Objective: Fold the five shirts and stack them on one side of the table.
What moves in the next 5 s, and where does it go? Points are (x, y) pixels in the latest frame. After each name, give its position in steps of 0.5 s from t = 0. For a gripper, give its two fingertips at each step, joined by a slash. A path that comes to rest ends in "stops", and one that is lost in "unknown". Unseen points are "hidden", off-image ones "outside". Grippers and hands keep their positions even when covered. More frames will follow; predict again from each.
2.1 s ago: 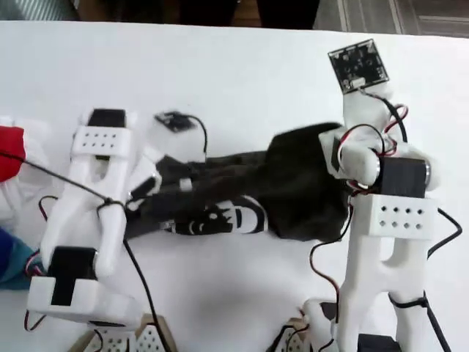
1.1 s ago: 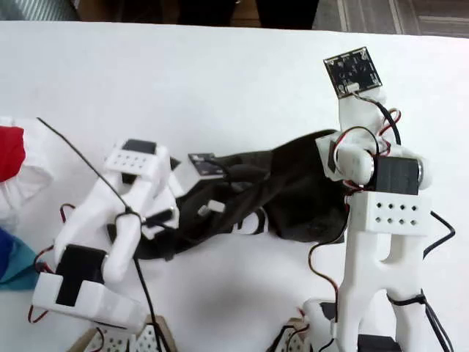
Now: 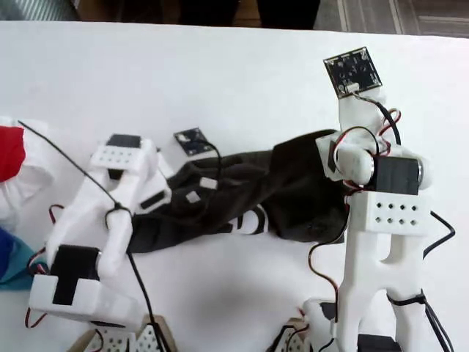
black printed t-shirt: (237, 194) (237, 194) (236, 195) (236, 193) (237, 192) (240, 173) (247, 141) (256, 134) (267, 173) (274, 202) (269, 171)
left gripper: (144, 238)/(132, 225) (152, 248)/(129, 223) (167, 246)/(146, 230) (151, 239)/(142, 231) (140, 234)/(136, 230) (128, 191)/(123, 187) (111, 121)/(107, 117) (60, 94)/(54, 91) (18, 102)/(11, 99) (28, 114)/(20, 111) (36, 103)/(28, 100)
right gripper: (333, 150)/(339, 148) (333, 150)/(339, 148) (333, 150)/(339, 148) (333, 150)/(339, 148) (332, 150)/(338, 148) (343, 121)/(349, 120) (361, 74)/(369, 73) (409, 63)/(418, 62) (454, 123)/(464, 123) (457, 154)/(468, 154) (443, 77)/(454, 76)

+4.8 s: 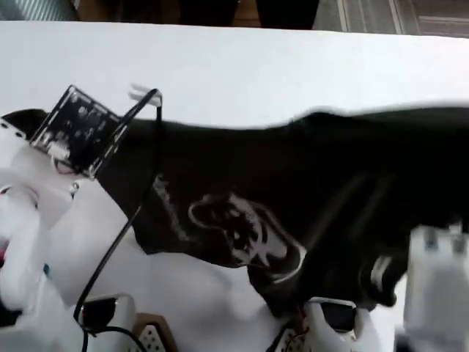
black printed t-shirt: (278, 197) (264, 145) (273, 162) (251, 217) (243, 183) (237, 170) (235, 186) (234, 195) (235, 198) (236, 200) (236, 202)
left gripper: (34, 119)/(26, 117) (37, 91)/(29, 89) (28, 116)/(20, 114) (30, 133)/(22, 130) (85, 109)/(79, 105) (119, 112)/(114, 108) (121, 155)/(117, 151) (122, 190)/(118, 185) (122, 215)/(118, 210) (122, 240)/(117, 236) (122, 251)/(118, 246)
right gripper: (456, 132)/(467, 132) (434, 31)/(445, 29) (448, 92)/(461, 91) (442, 183)/(454, 183) (384, 91)/(393, 90) (339, 56)/(346, 55) (326, 111)/(332, 110) (330, 159)/(336, 159) (332, 192)/(337, 193) (333, 225)/(338, 227) (331, 251)/(336, 253)

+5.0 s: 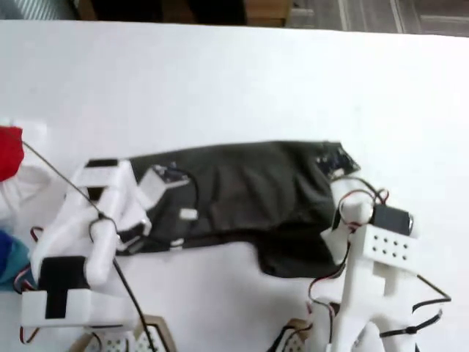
black printed t-shirt: (236, 202) (238, 204) (238, 204) (238, 204) (238, 205) (238, 205) (235, 202) (232, 197) (229, 194) (227, 195) (225, 196)
left gripper: (122, 251)/(118, 246) (122, 252)/(118, 247) (129, 257)/(116, 246) (133, 253)/(114, 239) (135, 221)/(112, 209) (146, 186)/(126, 173) (141, 169)/(126, 159) (132, 156)/(122, 150) (126, 159)/(119, 155) (135, 225)/(119, 216) (122, 223)/(107, 213)
right gripper: (331, 251)/(336, 253) (338, 263)/(343, 265) (338, 263)/(345, 266) (339, 261)/(352, 267) (349, 237)/(370, 244) (319, 194)/(342, 192) (310, 177)/(332, 173) (309, 166)/(329, 161) (306, 172)/(325, 167) (292, 248)/(311, 241) (282, 268)/(297, 257)

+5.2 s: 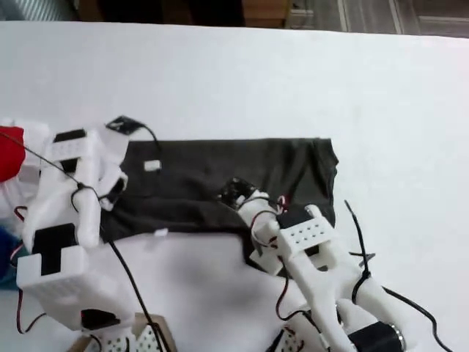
left gripper: (114, 220)/(100, 210) (108, 183)/(92, 173) (121, 168)/(105, 157) (123, 170)/(108, 159) (119, 184)/(104, 174) (114, 199)/(100, 188) (104, 202)/(90, 192) (108, 200)/(93, 190) (127, 194)/(110, 184) (133, 195)/(117, 186) (135, 196)/(119, 186)
right gripper: (275, 274)/(288, 263) (281, 235)/(298, 222) (303, 187)/(320, 180) (316, 163)/(333, 159) (321, 157)/(339, 153) (327, 150)/(346, 147) (311, 202)/(331, 196) (296, 248)/(315, 239) (290, 271)/(307, 259) (295, 273)/(311, 260) (291, 272)/(307, 258)

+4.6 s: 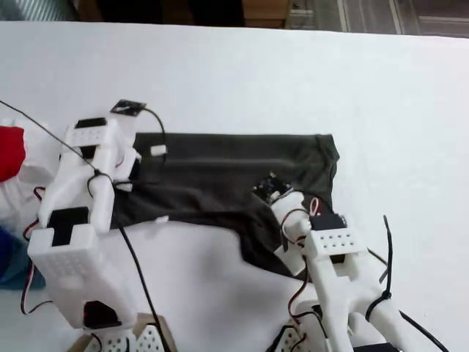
right gripper: (295, 273)/(311, 260) (290, 272)/(306, 258) (285, 271)/(300, 255) (279, 270)/(295, 253) (277, 265)/(292, 249) (275, 261)/(290, 245) (275, 261)/(290, 245) (277, 267)/(292, 251) (280, 274)/(295, 257) (281, 277)/(295, 259) (278, 277)/(288, 260)

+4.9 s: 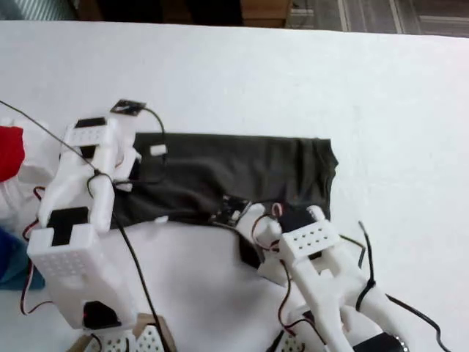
black printed t-shirt: (224, 193) (224, 193) (223, 192) (222, 190) (221, 188) (220, 184) (218, 180) stops
right gripper: (278, 277)/(289, 259) (278, 274)/(284, 264) (279, 260)/(282, 255) (282, 229)/(285, 224) (285, 198)/(288, 193) (290, 170)/(294, 166) (292, 152)/(297, 148) (281, 176)/(288, 168) (270, 200)/(280, 189) (297, 193)/(308, 183) (309, 181)/(322, 171)

